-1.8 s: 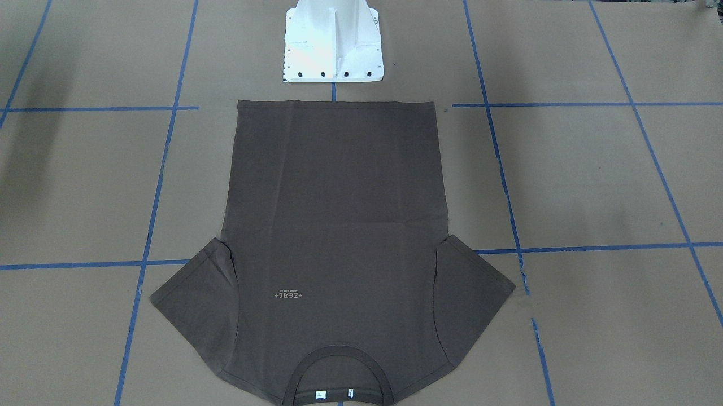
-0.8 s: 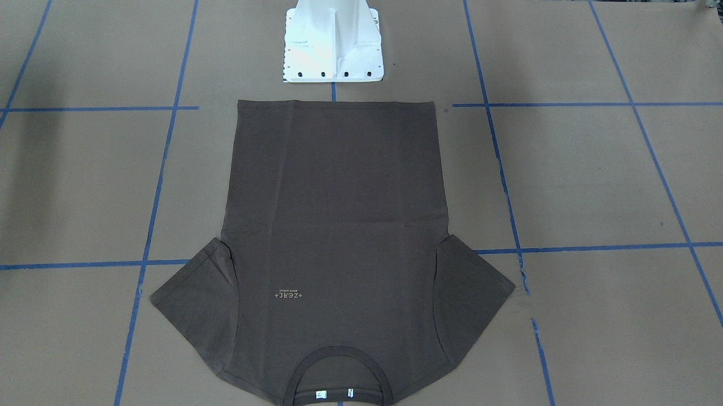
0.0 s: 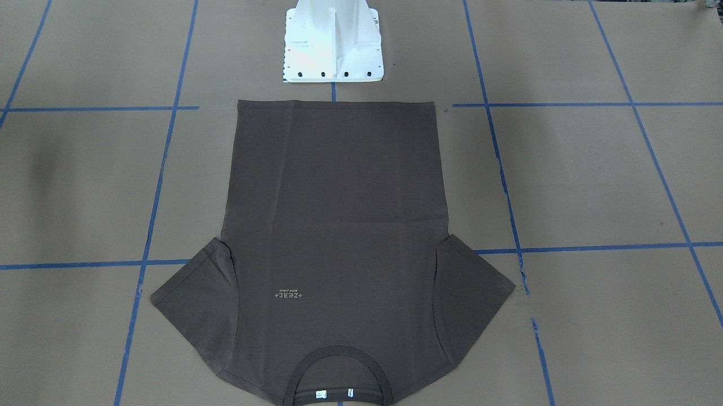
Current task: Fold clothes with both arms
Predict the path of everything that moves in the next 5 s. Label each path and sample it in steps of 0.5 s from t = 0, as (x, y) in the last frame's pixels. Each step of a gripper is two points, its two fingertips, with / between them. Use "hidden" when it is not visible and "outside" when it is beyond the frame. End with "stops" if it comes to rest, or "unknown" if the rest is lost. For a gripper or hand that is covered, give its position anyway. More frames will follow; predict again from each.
robot's right gripper: outside (79, 259)/(37, 262) (141, 291)/(115, 290) (164, 292)/(141, 292) (173, 291)/(150, 290) (167, 298)/(144, 297) (168, 301)/(145, 301) (164, 303)/(148, 302) (166, 306)/(165, 306) (213, 305)/(212, 305) (256, 300)/(255, 299)

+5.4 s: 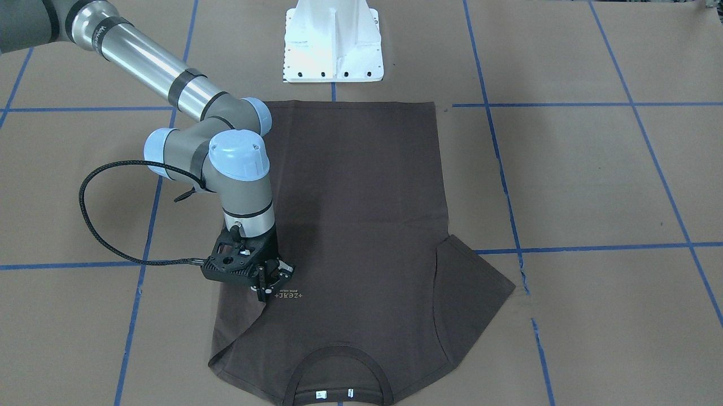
robot's left gripper: outside outside outside/(697, 140) (679, 210)/(637, 199) (571, 266)/(547, 264) (532, 289)/(511, 289) (522, 294)/(502, 294) (518, 293)/(500, 293) (515, 292)/(498, 291) (513, 291)/(498, 291) (498, 288)/(498, 288)
robot's right gripper: (266, 298)/(265, 298) (291, 297)/(258, 293) (235, 288)/(185, 289) (88, 270)/(32, 280) outside outside outside stops

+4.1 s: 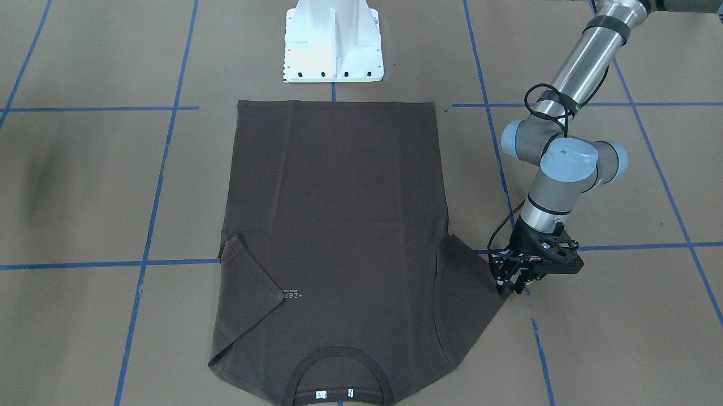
robot's left gripper: (515, 291)/(498, 291) (511, 291)/(499, 291) (494, 287)/(493, 287) (446, 276)/(445, 276) (422, 281)/(421, 281) (423, 283)/(406, 285) (442, 242)/(398, 239) (441, 182)/(399, 175) (429, 137)/(395, 132) (430, 116)/(402, 115) (437, 109)/(412, 109)
robot's right gripper: outside outside outside outside outside outside (12, 223)/outside (158, 150)/(115, 154) (211, 103)/(175, 103) (226, 88)/(191, 90) (226, 88)/(190, 89)

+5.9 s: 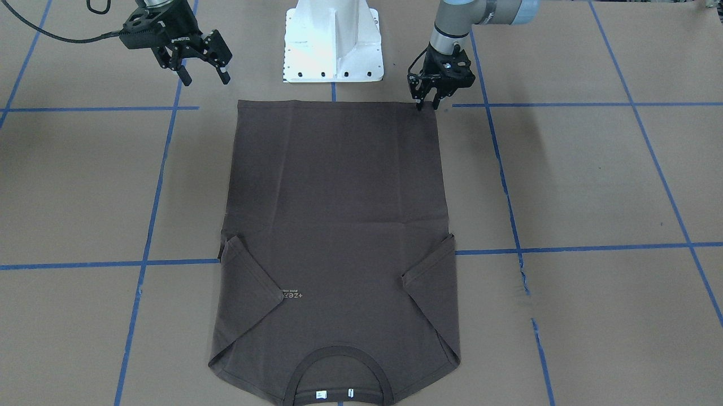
dark brown T-shirt: (336, 255) (336, 255) (336, 255) (336, 255) (336, 255) (336, 255) (336, 255) (336, 255) (338, 243) (343, 209) (348, 176)
robot's left gripper: (434, 109)/(417, 110) (425, 109)/(424, 109) (422, 107)/(422, 107) (419, 101)/(418, 101) (418, 100)/(418, 100) (419, 100)/(418, 100) (419, 100)/(418, 100) (419, 100)/(418, 100) (415, 86)/(414, 86) (427, 21)/(426, 21) (442, 32)/(442, 32)
robot's right gripper: (227, 84)/(191, 86) (228, 83)/(193, 84) (242, 88)/(214, 85) (254, 98)/(230, 92) (256, 102)/(233, 96) (254, 104)/(234, 100) (252, 107)/(234, 103) (243, 109)/(242, 108) (243, 99)/(242, 99) (227, 41)/(226, 41) (228, 52)/(227, 51)

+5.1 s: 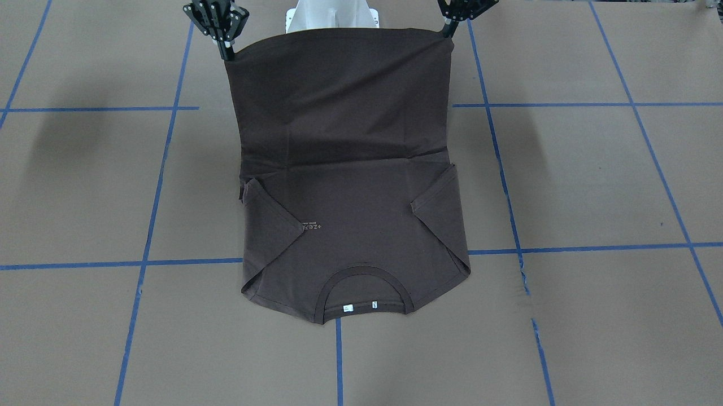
dark brown T-shirt: (349, 170) (352, 207) (354, 233) (357, 235) (359, 237) (359, 237) (359, 237) (359, 237) (359, 237) (359, 237) (367, 235)
robot's left gripper: (447, 40)/(447, 40) (468, 113)/(467, 113) (474, 191)/(473, 191) (478, 246)/(477, 246) (480, 260)/(479, 260) (489, 255)/(465, 254) (507, 223)/(465, 219) (497, 185)/(465, 182) (463, 166)/(446, 166) (458, 163)/(445, 163) (456, 165)/(453, 165)
robot's right gripper: (229, 61)/(229, 61) (223, 118)/(222, 118) (236, 178)/(235, 178) (250, 236)/(249, 236) (245, 257)/(244, 256) (251, 259)/(229, 252) (246, 236)/(204, 230) (245, 232)/(203, 226) stops

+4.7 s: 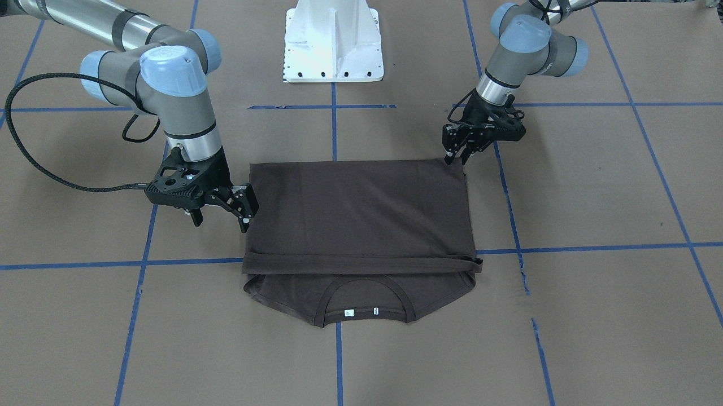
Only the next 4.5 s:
dark brown T-shirt: (359, 237) (371, 233) (387, 239) (410, 264) (433, 289) (435, 291) stops
robot's left gripper: (459, 164)/(446, 164) (458, 164)/(458, 164) (502, 186)/(501, 186) (542, 281)/(542, 281) (560, 353)/(559, 353) (581, 343)/(547, 342) (577, 317)/(530, 312) stops
robot's right gripper: (245, 230)/(202, 224) (244, 230)/(202, 224) (245, 230)/(203, 224) (246, 229)/(204, 223) (253, 220)/(211, 215) (284, 217)/(242, 213) (339, 242)/(296, 237) (351, 250)/(313, 245) (353, 250)/(322, 247) (351, 251)/(325, 248)

